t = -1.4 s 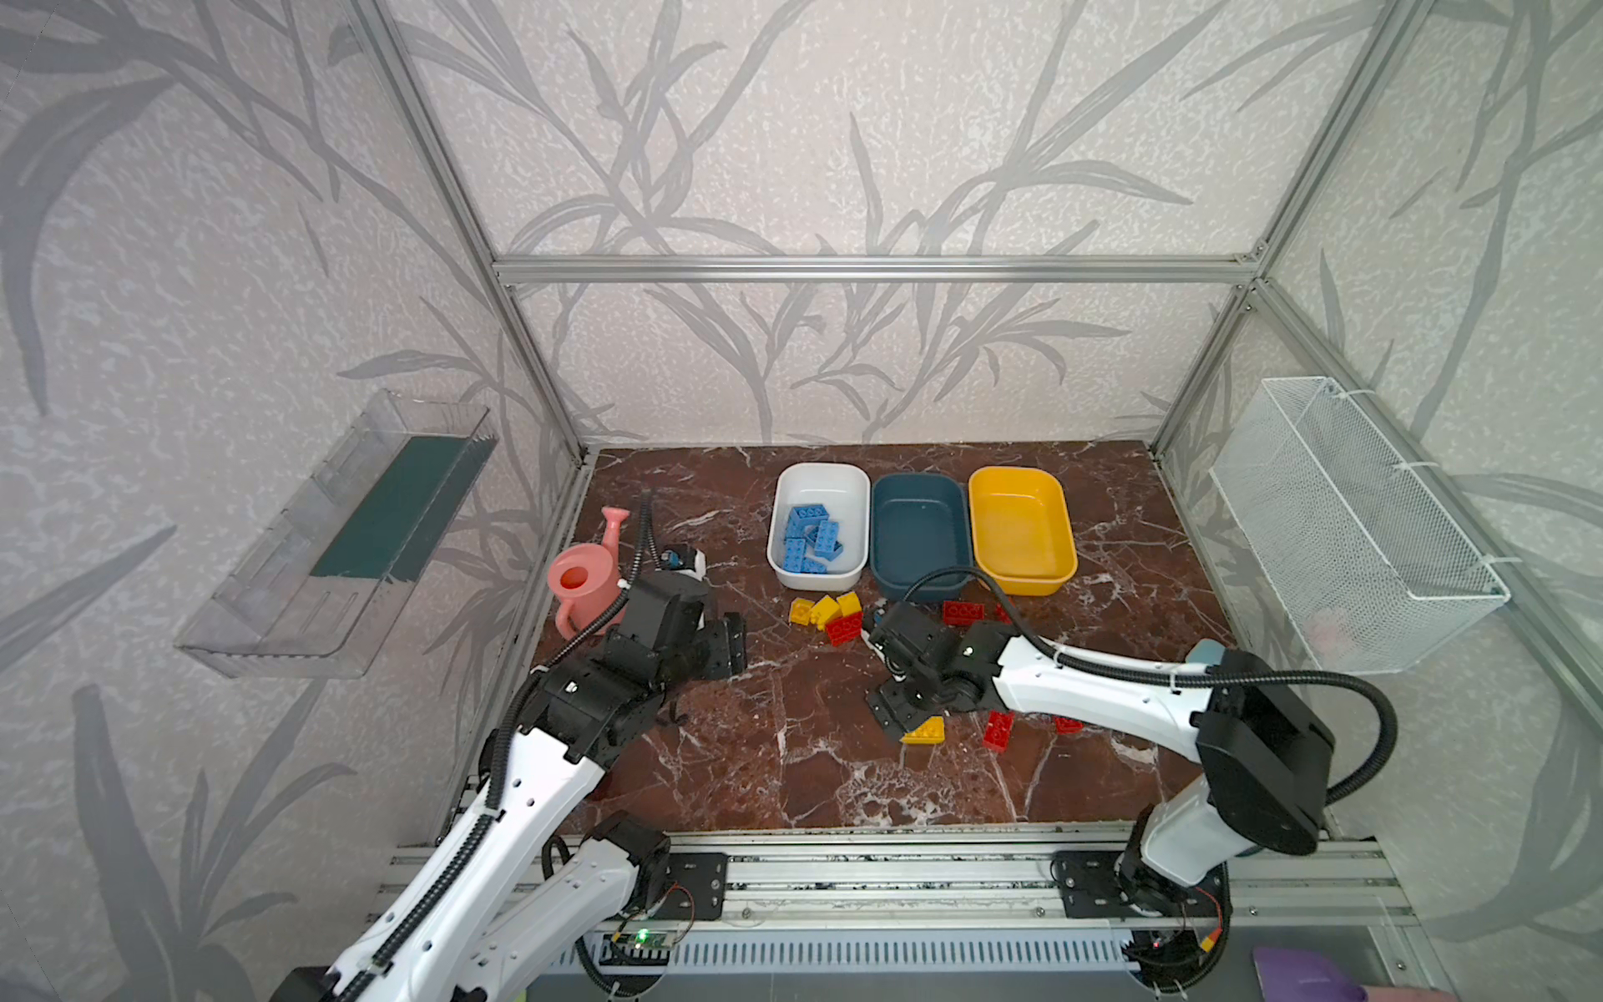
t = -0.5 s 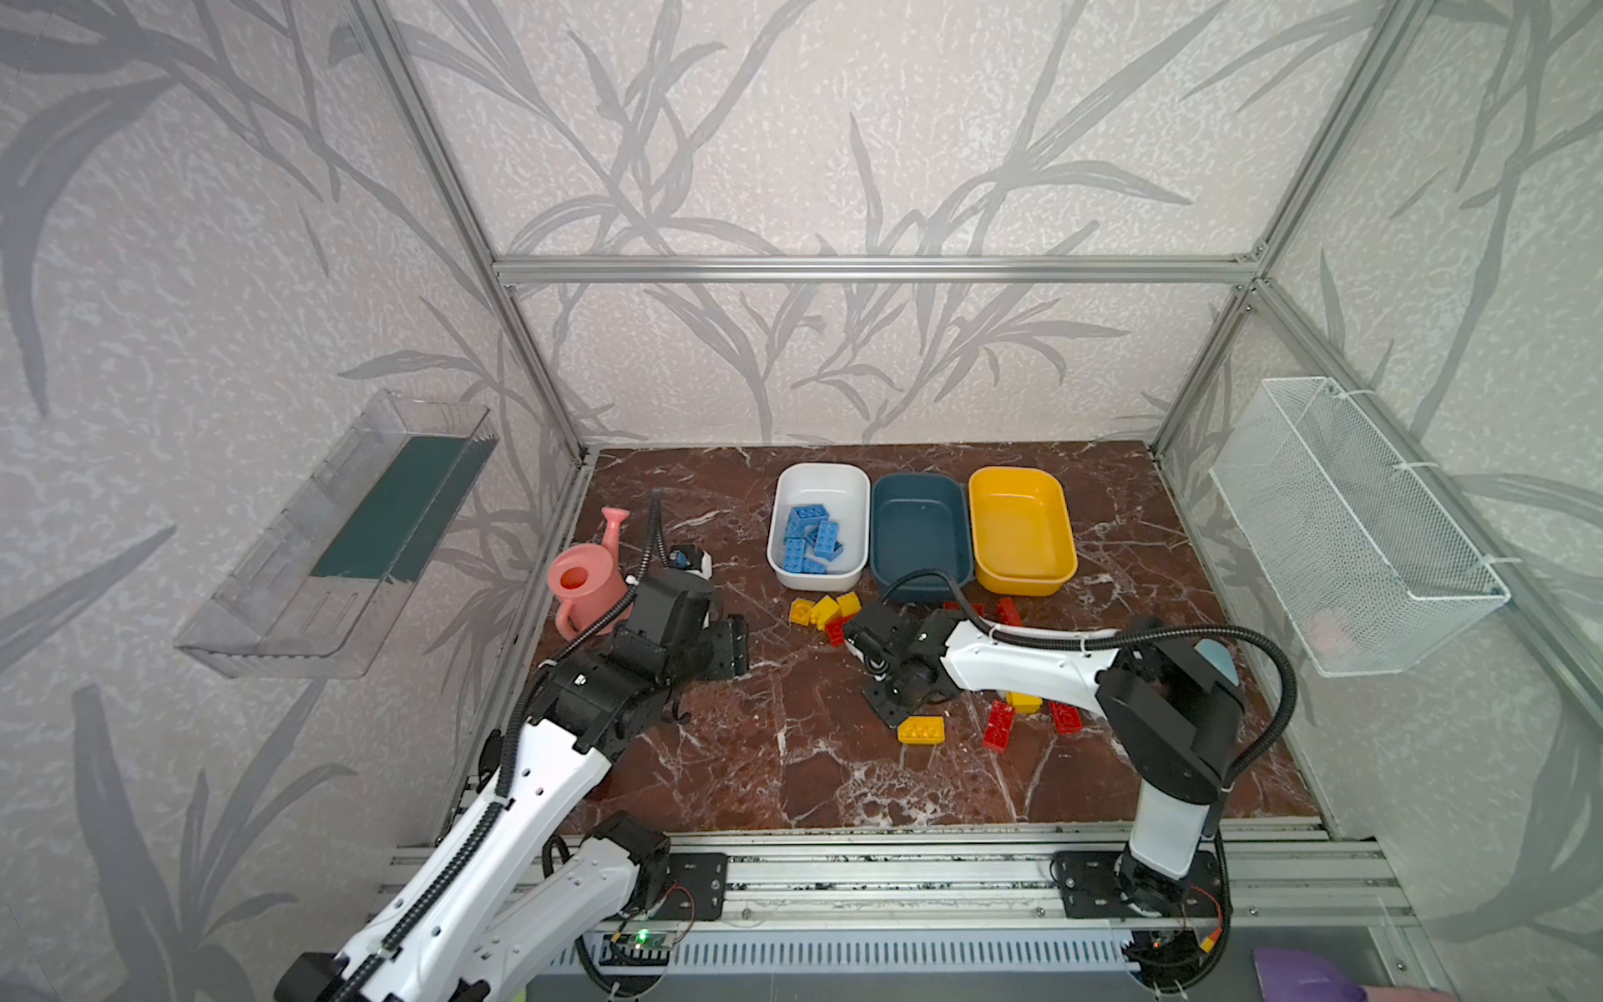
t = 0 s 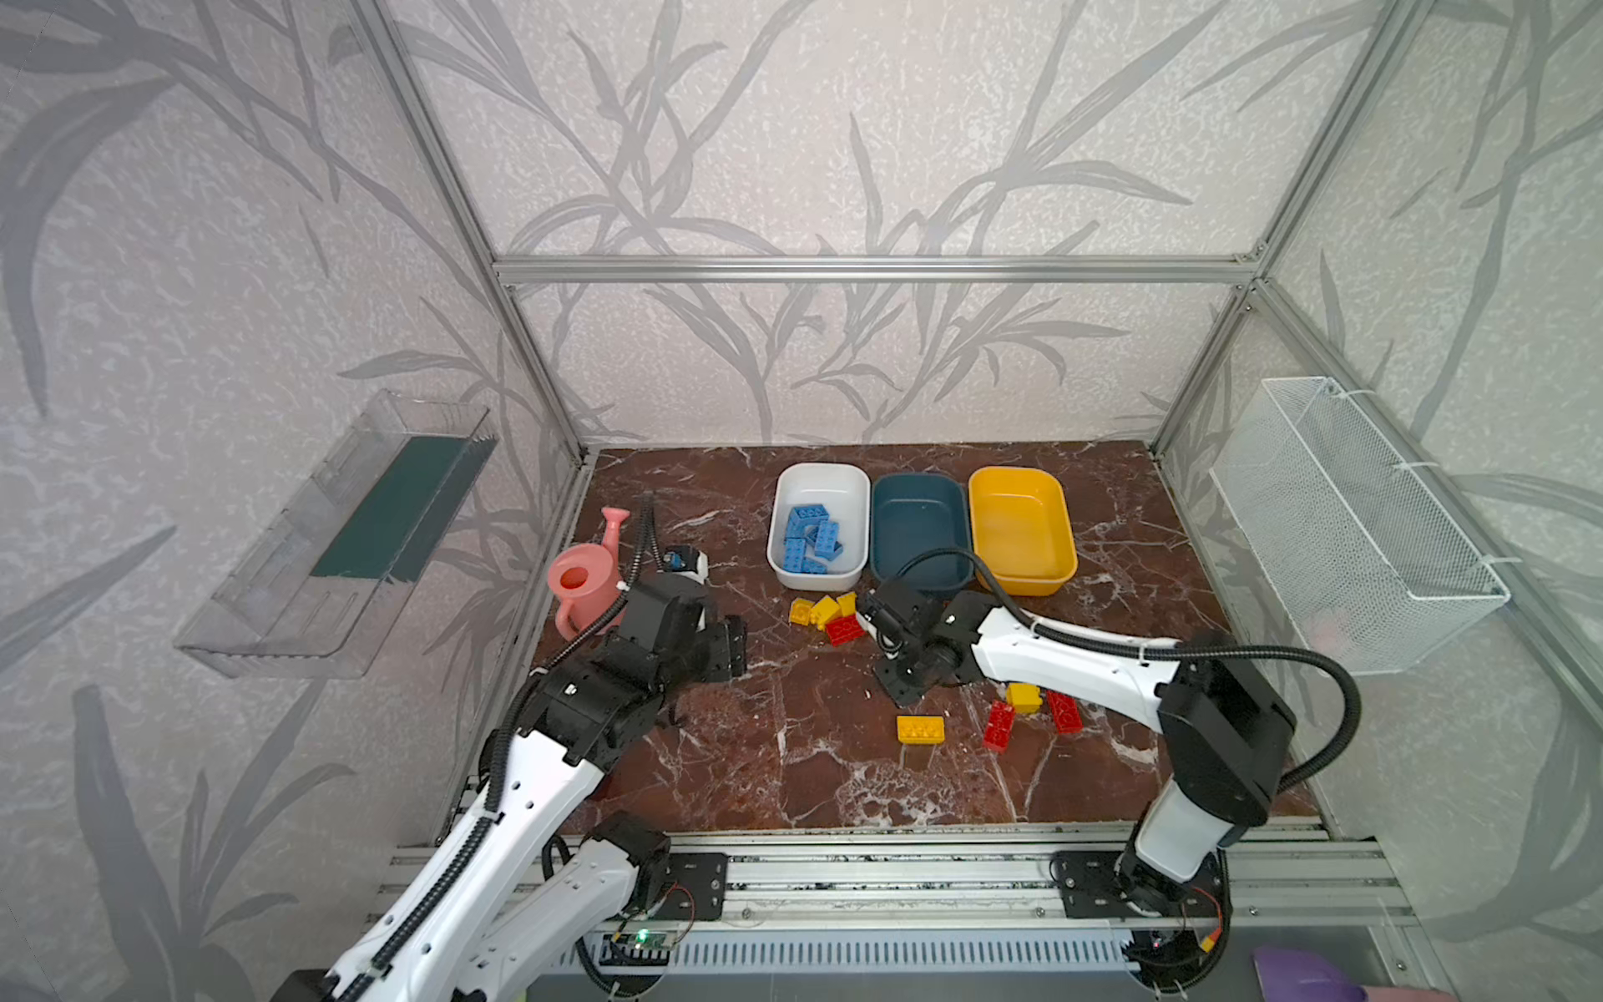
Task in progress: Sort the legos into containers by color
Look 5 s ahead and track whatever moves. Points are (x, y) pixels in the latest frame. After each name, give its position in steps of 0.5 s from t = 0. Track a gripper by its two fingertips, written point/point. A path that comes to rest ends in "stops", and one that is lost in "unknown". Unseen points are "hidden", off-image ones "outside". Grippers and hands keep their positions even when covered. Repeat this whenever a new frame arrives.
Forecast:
long red brick: (844, 629) (844, 629) (844, 629) (844, 629) (844, 629) (844, 629) hidden hidden hidden hidden (913, 546)
robot's left gripper: (695, 629)/(746, 628) (701, 630)/(751, 629) (713, 635)/(762, 635) (716, 638)/(765, 638) (735, 632)/(782, 631) (787, 637)/(832, 633) (824, 635)/(872, 626) (829, 634)/(870, 624) (827, 634)/(862, 628) (857, 557)/(896, 557) (889, 516)/(926, 518)
robot's right gripper: (888, 686)/(903, 675) (902, 585)/(920, 578) (903, 529)/(919, 525) (895, 526)/(934, 519) (931, 531)/(979, 522) (967, 617)/(1013, 614) (981, 634)/(1028, 634) stops

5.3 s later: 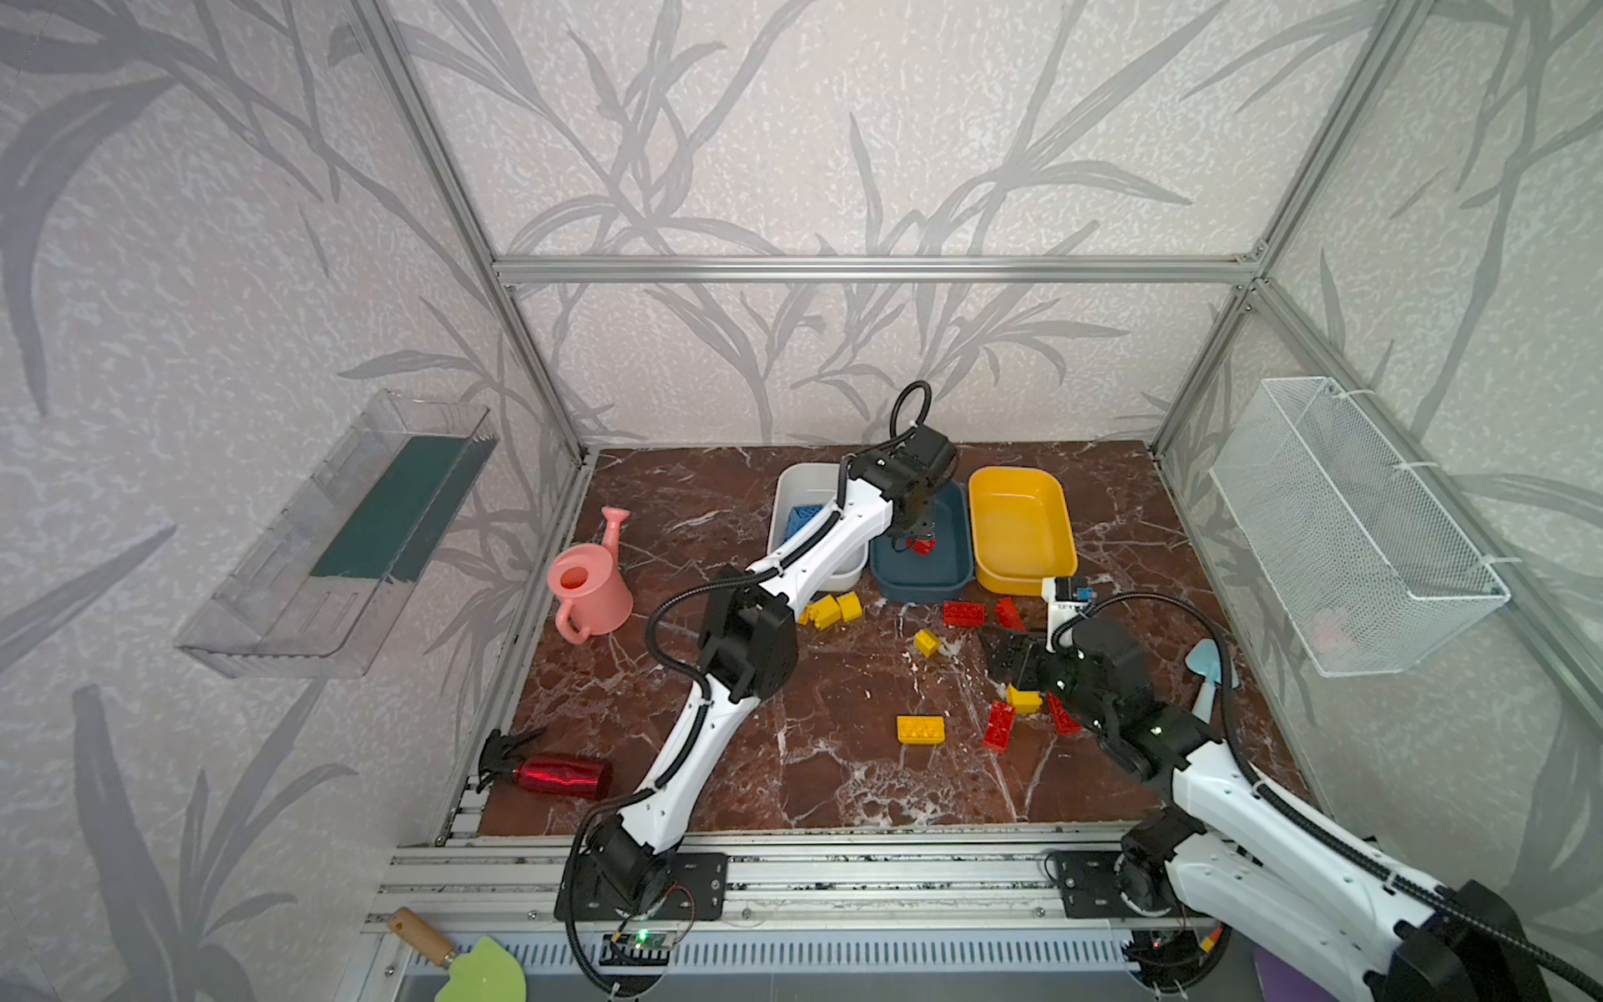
robot's left gripper: (884, 523)/(919, 524) (886, 520)/(931, 521) (869, 504)/(922, 506) (803, 545)/(862, 546) (736, 626)/(795, 624) (718, 642)/(778, 642) stops
robot's right gripper: (981, 630)/(1026, 631) (979, 632)/(1025, 633) (982, 616)/(1031, 615) (979, 638)/(1033, 627) (949, 661)/(1003, 651) (923, 621)/(977, 623) (933, 617)/(986, 622) (938, 614)/(981, 619) (936, 616)/(973, 619) (928, 615)/(967, 611) (902, 556)/(940, 550)

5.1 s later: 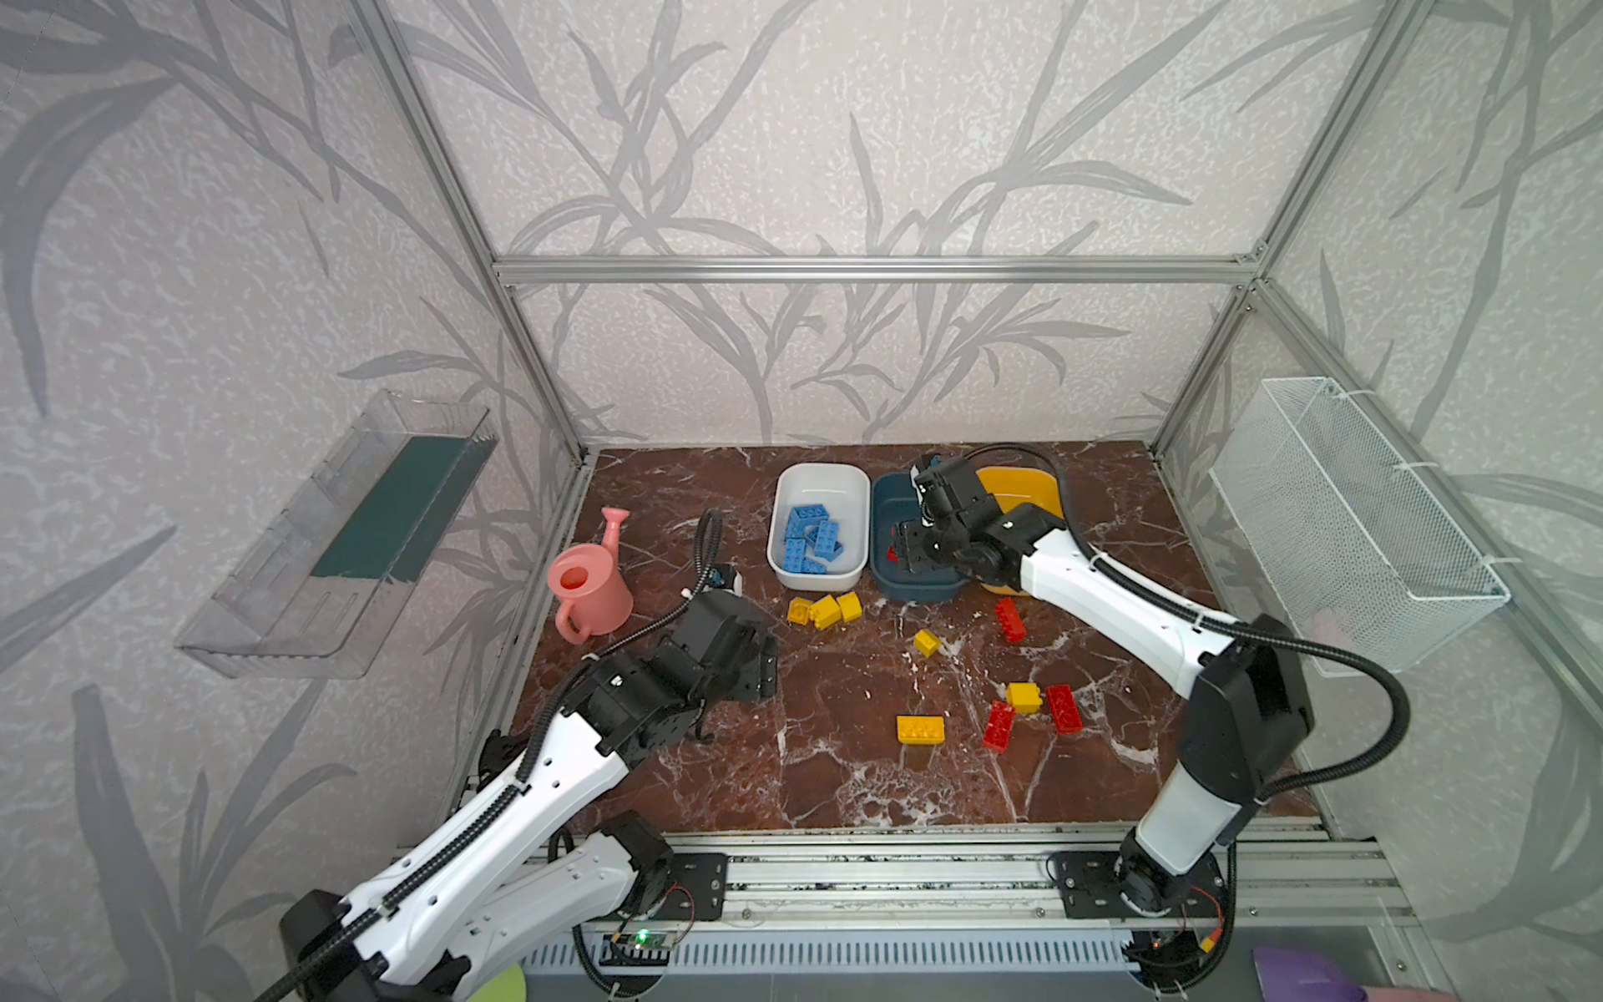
robot's left gripper: (714, 649)/(772, 651) (720, 652)/(777, 654) (728, 658)/(784, 662) (780, 652)/(834, 663) (892, 687)/(944, 710) (952, 720)/(1003, 747) (976, 735)/(1018, 759) (993, 740)/(1011, 751) (978, 692)/(996, 700) (921, 571)/(940, 575) (906, 531)/(922, 532)
robot's right gripper: (897, 544)/(934, 538) (879, 533)/(913, 529) (879, 533)/(923, 529) (935, 542)/(984, 539) (1031, 592)/(1078, 608) (1072, 604)/(1109, 637) (1077, 599)/(1111, 634) (1077, 599)/(1110, 632) (1068, 600)/(1099, 631) (1032, 604)/(1066, 626) (1004, 614)/(1042, 630)

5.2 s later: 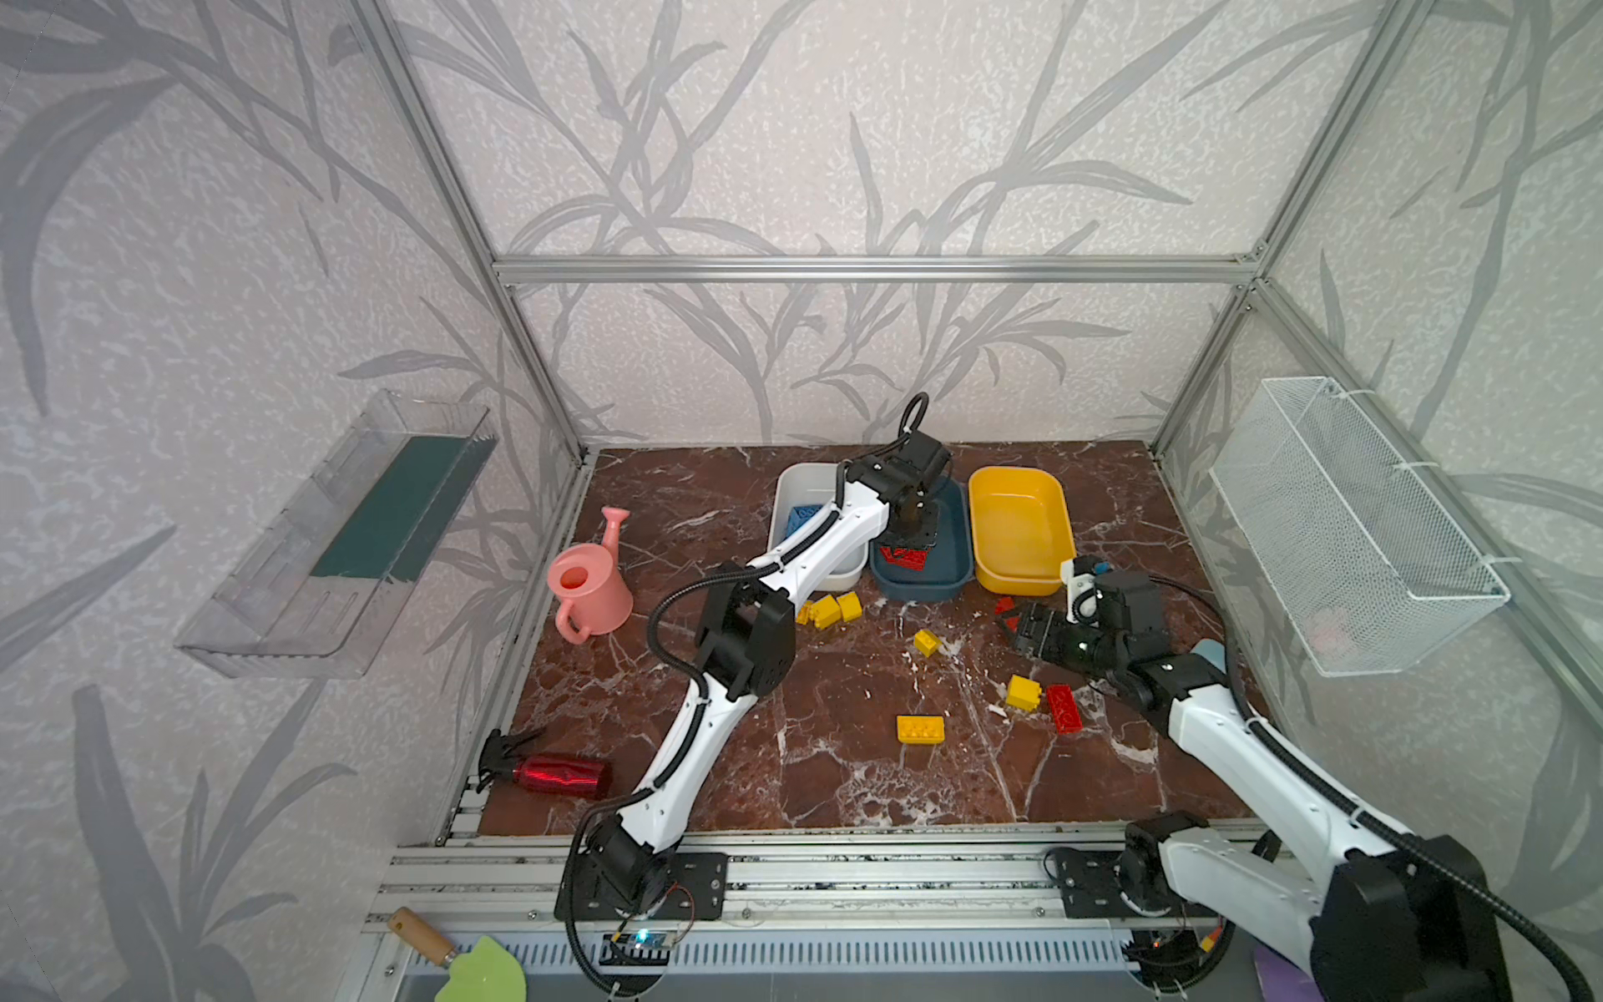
long red brick: (1009, 619) (1009, 619) hidden hidden hidden (997, 596) (972, 563) hidden hidden (937, 566) (937, 566)
robot's left gripper: (905, 537)/(922, 538) (893, 536)/(925, 538) (874, 546)/(911, 548) (794, 644)/(831, 645) (786, 659)/(823, 659) (792, 659)/(829, 659) (794, 662)/(833, 662) (779, 675)/(831, 675) (778, 678)/(831, 679) (842, 669)/(893, 691) (968, 678)/(1013, 715)
robot's right gripper: (999, 619)/(1039, 633) (993, 625)/(1039, 635) (992, 624)/(1037, 629) (991, 626)/(1023, 629) (1002, 628)/(1014, 629) (994, 623)/(1007, 623) (969, 582)/(981, 582) (925, 555)/(937, 555) (910, 551)/(940, 550) (938, 519)/(986, 519) (1015, 501)/(1068, 512)

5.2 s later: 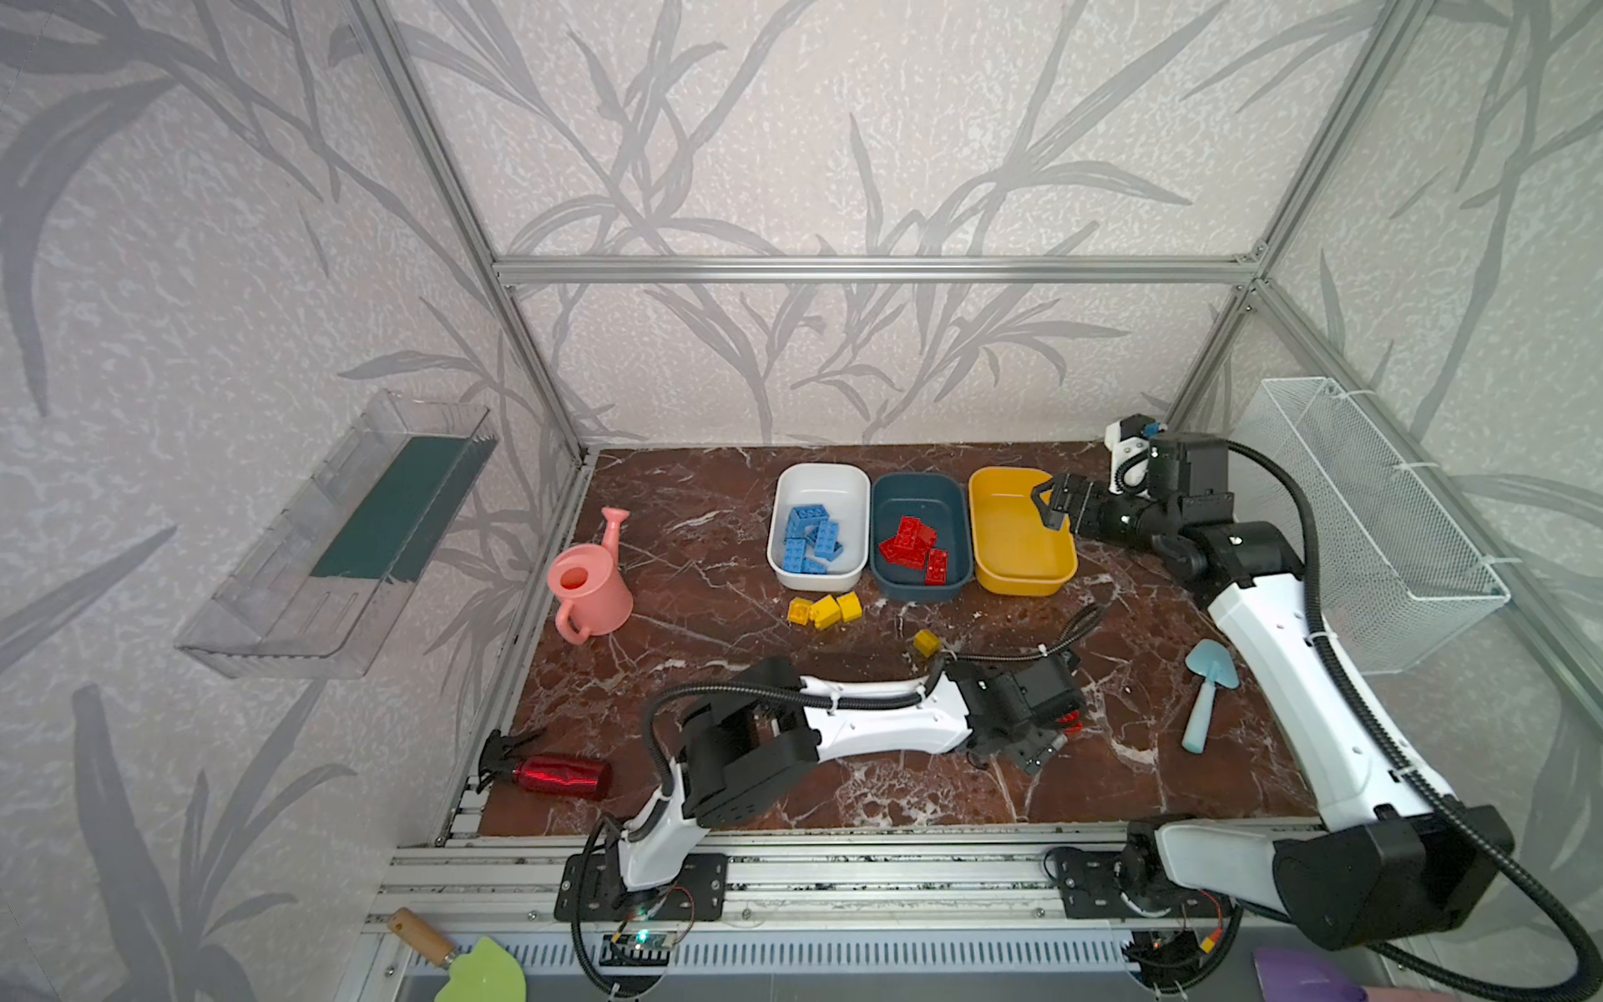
long red brick: (1062, 709) hidden hidden hidden hidden hidden hidden hidden hidden (912, 504) (912, 504)
robot's left gripper: (1003, 695)/(1045, 737) (1047, 693)/(1079, 741) (1048, 689)/(1072, 728) (1057, 693)/(1078, 729) (1006, 667)/(1030, 698) (933, 565)/(965, 586) (899, 491)/(932, 499) (891, 512)/(927, 522) (878, 482)/(925, 493) (840, 531)/(891, 538) (822, 624)/(872, 635)
robot's right gripper: (1033, 492)/(1086, 507) (1059, 472)/(1104, 495) (1054, 473)/(1098, 495) (1053, 477)/(1096, 499) (1050, 495)/(1092, 518) (1041, 547)/(1081, 573) (992, 596)/(1036, 611) (970, 616)/(1020, 621) (968, 632)/(1020, 634) (955, 641)/(1007, 638) (954, 657)/(1006, 652)

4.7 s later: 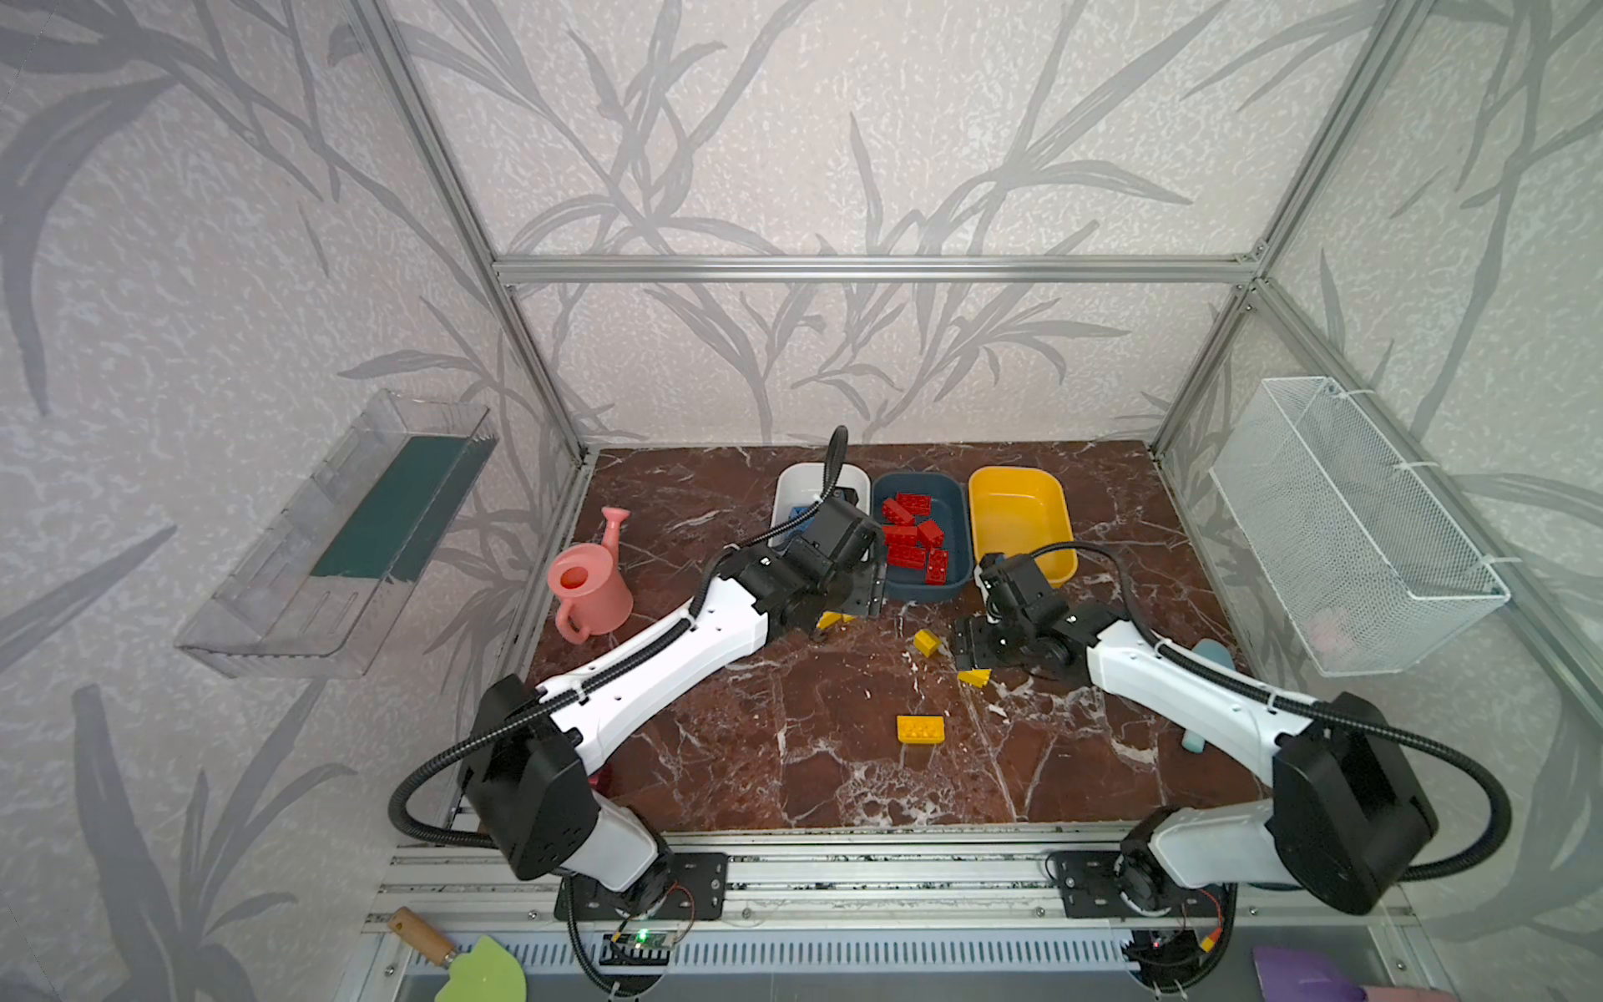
square yellow brick: (974, 669) hidden hidden hidden hidden hidden hidden hidden (1007, 554) stops
robot's left gripper: (828, 573)/(879, 581) (820, 636)/(870, 647) (837, 653)/(886, 664) (836, 662)/(884, 674) (835, 662)/(884, 674) (828, 674)/(876, 687) (835, 682)/(882, 696) (860, 702)/(911, 719) (886, 718)/(939, 734) (902, 730)/(957, 742) (899, 737)/(947, 746)
robot's right gripper: (951, 645)/(1000, 640) (958, 666)/(1011, 661) (977, 681)/(1016, 678) (978, 680)/(1003, 677) (979, 626)/(1005, 625) (1017, 558)/(1042, 562) (1007, 536)/(1030, 540) (998, 538)/(1039, 547) (1010, 539)/(1061, 551) (1006, 574)/(1058, 584) (1006, 587)/(1058, 597)

